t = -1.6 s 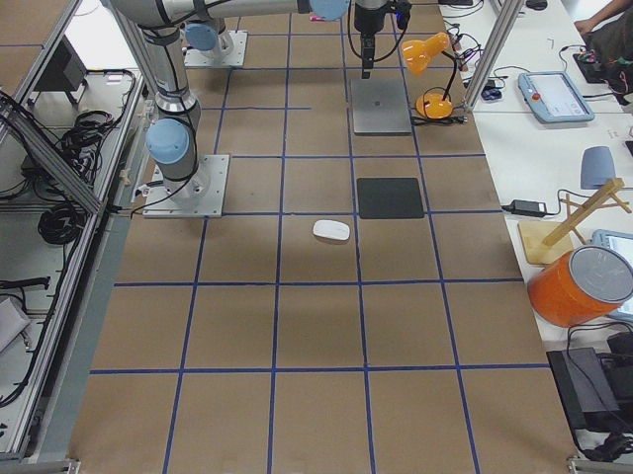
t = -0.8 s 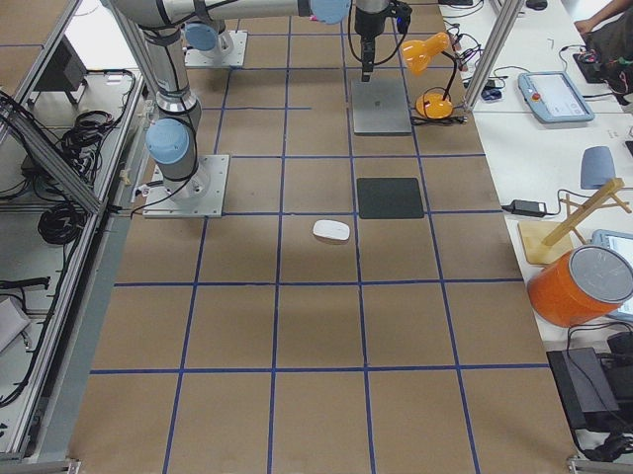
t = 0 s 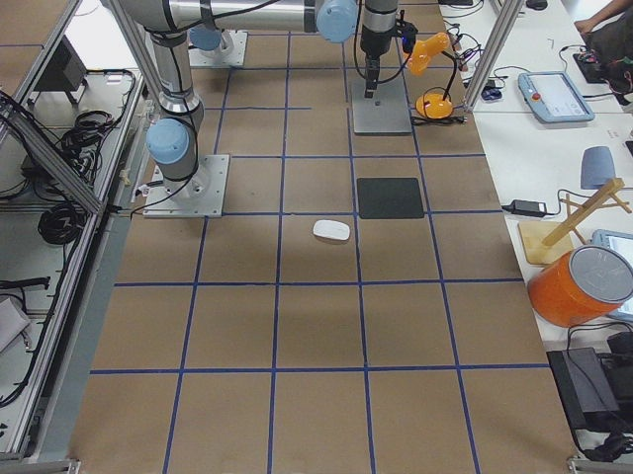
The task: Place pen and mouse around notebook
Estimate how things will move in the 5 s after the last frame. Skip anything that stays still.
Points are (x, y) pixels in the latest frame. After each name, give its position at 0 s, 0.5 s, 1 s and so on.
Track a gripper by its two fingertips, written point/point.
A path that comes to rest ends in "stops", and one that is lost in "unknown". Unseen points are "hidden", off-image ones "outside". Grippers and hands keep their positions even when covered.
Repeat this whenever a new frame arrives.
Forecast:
white computer mouse: (331, 230) (331, 230) (331, 230) (331, 230) (331, 230) (331, 230) (331, 230) (331, 230) (333, 230) (338, 230) (357, 215)
pink pen: hidden hidden (322, 18) (322, 18) (322, 18) (326, 24) (333, 37) (340, 50) (340, 67) (331, 92) hidden
right gripper: (369, 98)/(369, 93) (369, 133)/(369, 128) (369, 169)/(369, 163) (369, 188)/(369, 182) (369, 202)/(369, 195) (364, 215)/(364, 207) (353, 225)/(353, 218) (342, 236)/(343, 228) (338, 242)/(339, 234) (346, 241)/(347, 233) (365, 225)/(365, 217)
left gripper: outside outside (335, 19)/(335, 15) (334, 20)/(334, 16) (332, 21)/(332, 17) (335, 27)/(334, 23) (342, 37)/(340, 34) (350, 48)/(346, 45) (349, 62)/(345, 60) (337, 84)/(332, 83) (334, 90)/(328, 89)

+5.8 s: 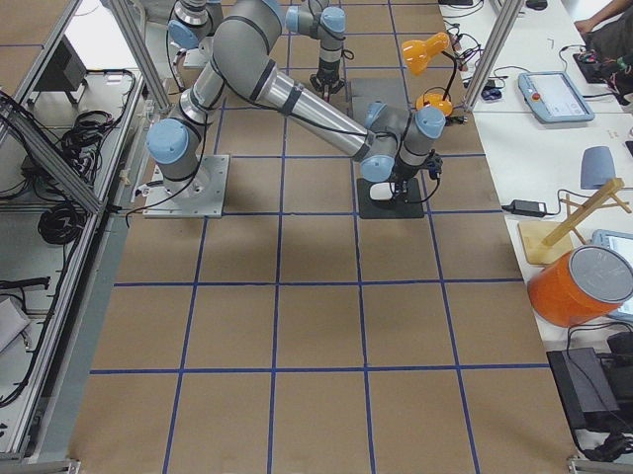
right gripper: (395, 199)/(395, 192) (397, 182)/(397, 175) (400, 164)/(400, 157) (382, 125)/(382, 120) (365, 94)/(365, 89) (363, 92)/(363, 88) (361, 90)/(361, 86) stops
left gripper: (330, 98)/(323, 98) (334, 85)/(326, 85) (337, 72)/(328, 72) outside outside outside outside outside outside outside outside

